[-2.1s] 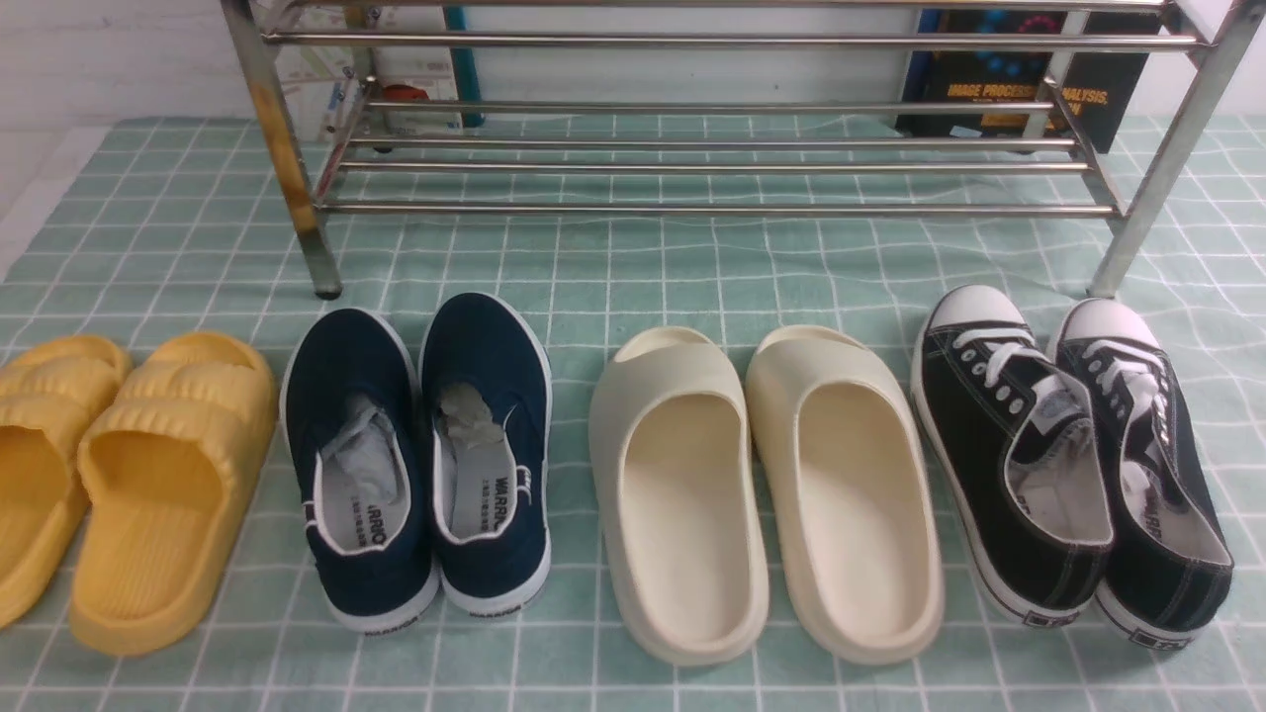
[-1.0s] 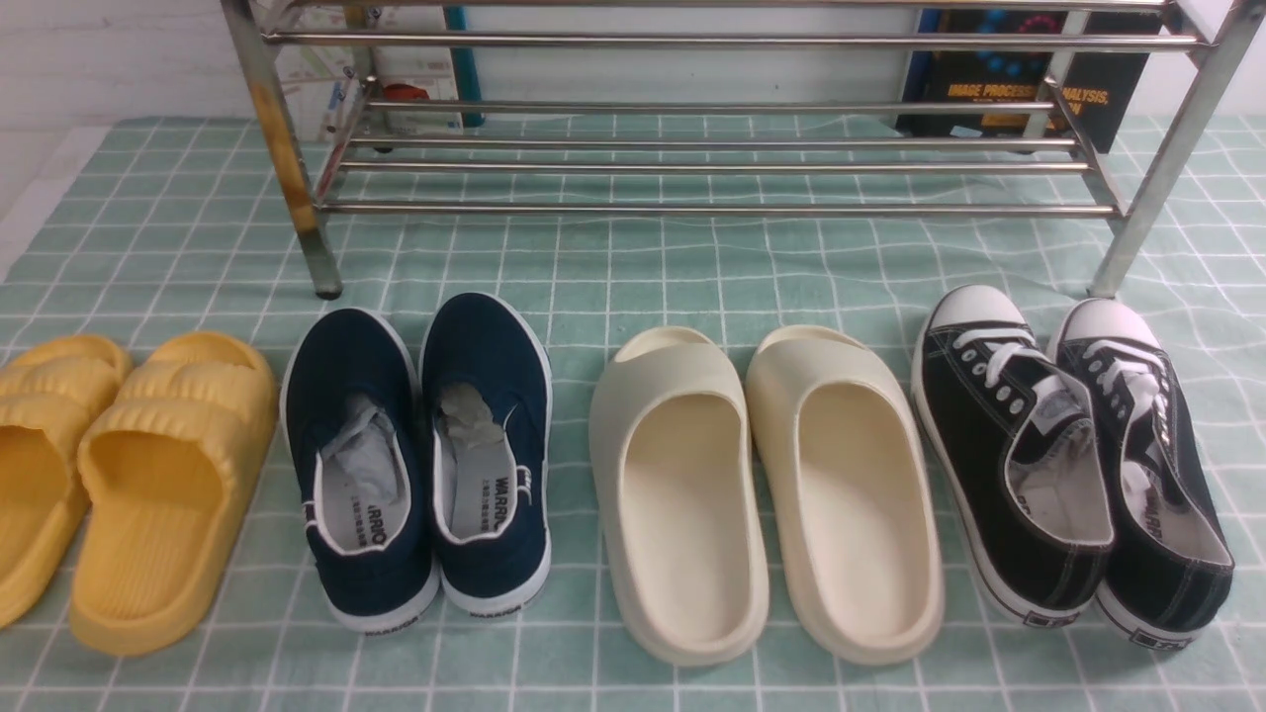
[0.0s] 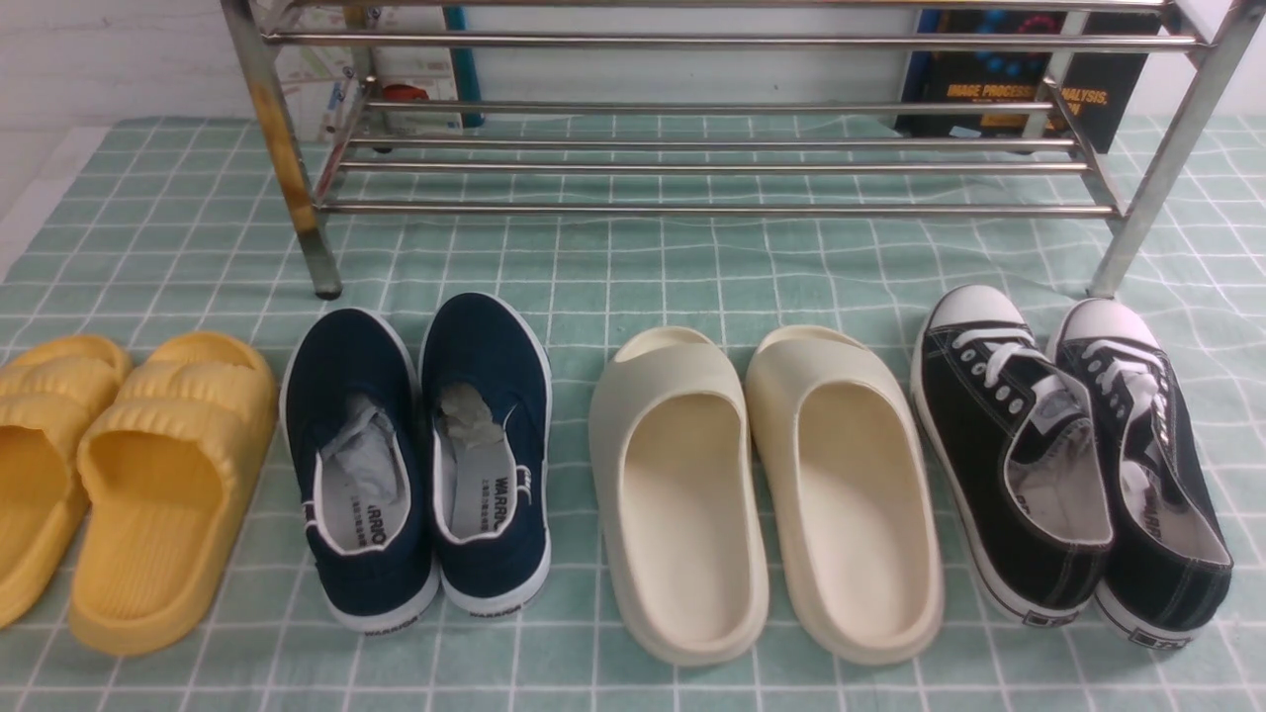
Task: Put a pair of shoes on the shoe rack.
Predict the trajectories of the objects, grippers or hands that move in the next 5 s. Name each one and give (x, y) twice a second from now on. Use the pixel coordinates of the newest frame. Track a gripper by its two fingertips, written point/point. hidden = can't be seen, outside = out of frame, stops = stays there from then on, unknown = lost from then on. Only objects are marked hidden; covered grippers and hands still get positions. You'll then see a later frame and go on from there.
black lace-up sneaker: (1011, 455) (1011, 455) (1011, 455) (984, 381) (946, 281) (917, 198) (929, 179) (923, 167) stops
robot's right gripper: outside (1159, 380)/(1168, 379) (972, 491)/(1028, 480) (987, 477)/(989, 477) (948, 329)/(951, 328) (883, 228)/(886, 228) (889, 203)/(892, 203) (885, 187)/(888, 187) (865, 171)/(921, 159) (926, 166)/(988, 151) (1114, 486)/(1191, 476)

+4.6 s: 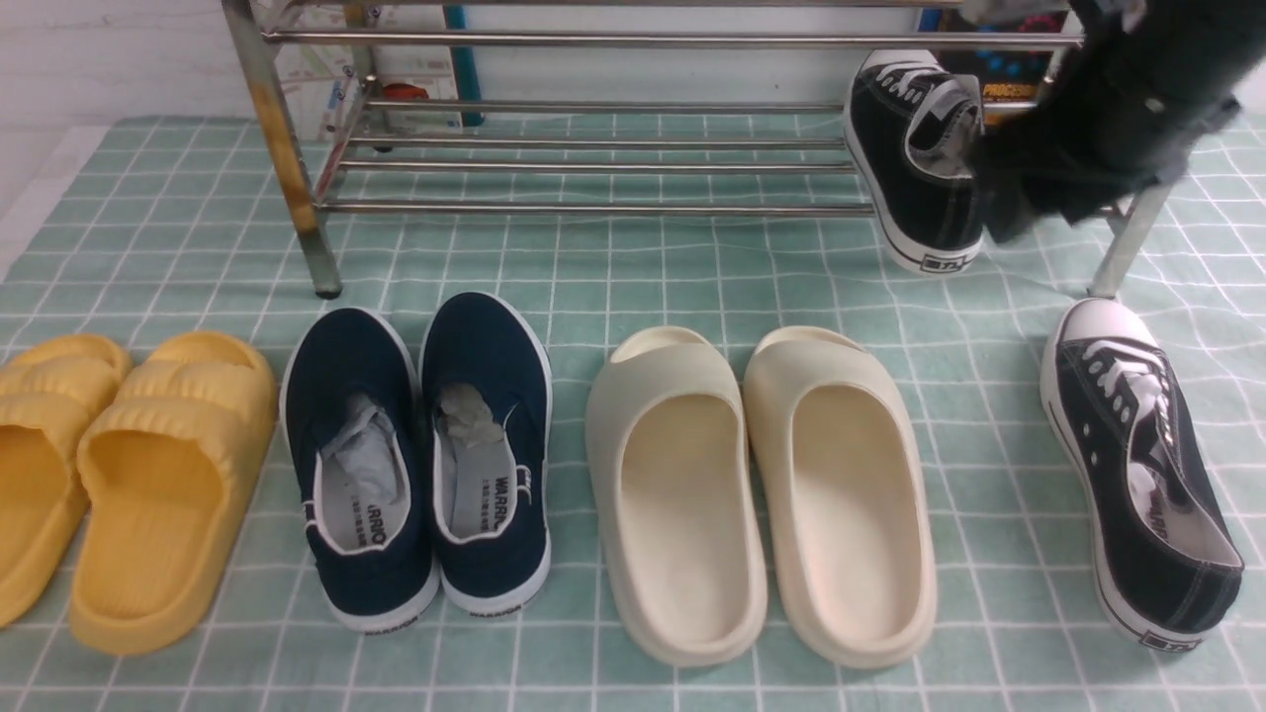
black lace-up sneaker: (1141, 473) (1141, 473) (1161, 453) (1130, 315) (1088, 214) (1056, 178) (1044, 175) stops
robot's right gripper: (991, 236)/(1057, 221) (1094, 493)/(1165, 485) (1124, 490)/(1130, 489) (1140, 324)/(1146, 324) (1066, 214)/(1071, 213) (1024, 190)/(1028, 189) (1001, 186)/(1012, 183) (991, 125)/(1052, 109) (1241, 25)/(1241, 25) outside outside

